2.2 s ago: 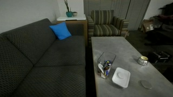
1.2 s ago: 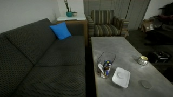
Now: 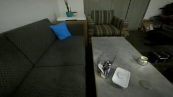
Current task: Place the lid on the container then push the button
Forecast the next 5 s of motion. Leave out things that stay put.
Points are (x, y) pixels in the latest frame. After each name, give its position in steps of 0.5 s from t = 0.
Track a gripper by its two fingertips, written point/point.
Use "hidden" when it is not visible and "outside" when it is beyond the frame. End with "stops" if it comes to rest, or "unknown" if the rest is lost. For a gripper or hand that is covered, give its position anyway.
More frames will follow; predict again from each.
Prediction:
gripper: outside outside outside outside outside/(171, 29) (163, 37)/(157, 44) (160, 34)/(155, 41) (142, 42)/(139, 50) (128, 56)/(126, 64) (126, 69)/(125, 78) (127, 73)/(126, 82)

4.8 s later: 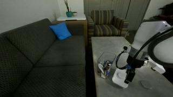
white lid with push button: (121, 78) (121, 78) (122, 77) (122, 77) (122, 77) (122, 78) (121, 78) (121, 77) (124, 77) (133, 74) (138, 69)
gripper: (127, 73)/(126, 82) (126, 72)/(125, 81) (127, 75)/(126, 83) (123, 71)/(121, 78) (122, 72)/(120, 80) (124, 74)/(122, 82) (124, 74)/(122, 80) (123, 75)/(122, 79) (126, 75)/(124, 78) (136, 72)/(134, 76) (139, 64)/(139, 69)

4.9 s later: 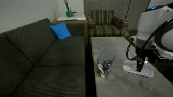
white lid with push button: (138, 69) (137, 65) (136, 61) (132, 55) (121, 44) (115, 47) (109, 50) (105, 53) (106, 55) (106, 56) (106, 57)
gripper: (139, 65)/(139, 70) (136, 58)/(138, 64) (136, 59)/(138, 65) (131, 51)/(135, 56) (119, 41)/(123, 45) (105, 43)/(109, 47) (102, 46)/(107, 49) (103, 49)/(109, 53) (104, 51)/(109, 53) (104, 51)/(110, 54) (104, 52)/(110, 55)

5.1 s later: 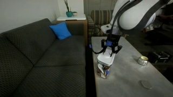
white lid with push button: (106, 57) (108, 59) (112, 58) (114, 58) stops
clear container with snacks: (105, 65) (107, 66) (110, 65) (112, 64) stops
gripper: (105, 53)/(111, 56) (106, 55)/(112, 58) (111, 54)/(117, 57) (111, 53)/(119, 56) (111, 48)/(121, 53) (112, 49)/(117, 51) (114, 54)/(114, 54) (114, 54)/(114, 54) (114, 56)/(114, 56) (114, 56)/(114, 56) (115, 55)/(115, 55)

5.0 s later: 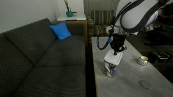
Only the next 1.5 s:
gripper: (115, 55)/(115, 55) (116, 51)/(116, 51) (114, 50)/(117, 52) (112, 48)/(120, 52)

